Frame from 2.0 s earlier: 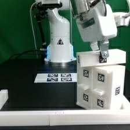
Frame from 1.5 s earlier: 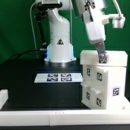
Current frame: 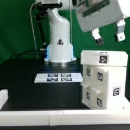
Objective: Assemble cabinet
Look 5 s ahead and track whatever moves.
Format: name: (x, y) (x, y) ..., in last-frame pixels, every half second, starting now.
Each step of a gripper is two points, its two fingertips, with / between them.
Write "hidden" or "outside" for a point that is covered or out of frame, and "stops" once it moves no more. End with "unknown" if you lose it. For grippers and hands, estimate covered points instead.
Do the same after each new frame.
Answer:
white cabinet body: (105, 87) (105, 87) (105, 87) (105, 87) (105, 87) (105, 87) (104, 87) (105, 87) (106, 87) (108, 87) (110, 87)
white cabinet door: (88, 84) (88, 84) (88, 84) (88, 84) (88, 84) (88, 84) (88, 84) (89, 84) (92, 83) (90, 84) (87, 83)
white cabinet door: (100, 89) (100, 89) (100, 89) (100, 89) (100, 89) (100, 89) (99, 90) (97, 89) (95, 89) (98, 89) (93, 94)
gripper: (101, 44)/(119, 41) (98, 46)/(125, 41) (96, 47)/(126, 41) (99, 47)/(124, 41) (104, 49)/(114, 45) (107, 55)/(107, 51) (104, 60)/(104, 55) (101, 59)/(107, 55) (97, 59)/(111, 56) (96, 59)/(115, 56) (94, 59)/(115, 56)

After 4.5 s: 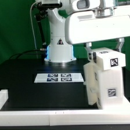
white cabinet top: (106, 59) (105, 58) (106, 59) (110, 59) (111, 59) (112, 59) (112, 59) stops
white cabinet body: (108, 87) (110, 87) (111, 87) (113, 87) stops
white cabinet door: (90, 84) (87, 83) (88, 82) (90, 81) (90, 81) (90, 80) (90, 80) (90, 81) stops
white cabinet door: (98, 89) (93, 94) (94, 93) (96, 93) stops
gripper: (96, 59)/(115, 56) (94, 59)/(115, 56) (96, 58)/(116, 56) (102, 58)/(119, 56) (107, 57)/(117, 57) (110, 56)/(113, 58) (112, 55)/(110, 58) (114, 49)/(113, 52) (116, 45)/(117, 45) (109, 46)/outside (105, 47)/outside

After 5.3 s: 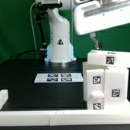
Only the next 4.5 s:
white cabinet top: (111, 59) (111, 59) (111, 59) (111, 59) (111, 59) (110, 59) (109, 59) (109, 59) (107, 59) (104, 58)
white cabinet body: (112, 88) (112, 88) (112, 88) (112, 88) (112, 88) (110, 88) (109, 88) stops
white cabinet door: (95, 93) (95, 93) (95, 93) (95, 93) (96, 93) (92, 93) (89, 93) (89, 93) (90, 94) (91, 95)
gripper: (102, 48)/outside (104, 48)/(128, 42) (109, 49)/(120, 45) (113, 54)/(113, 51) (110, 59)/(110, 55) (108, 59)/(110, 55) (101, 59)/(112, 55) (98, 58)/(115, 54) (95, 57)/(115, 54) (93, 57)/(114, 55)

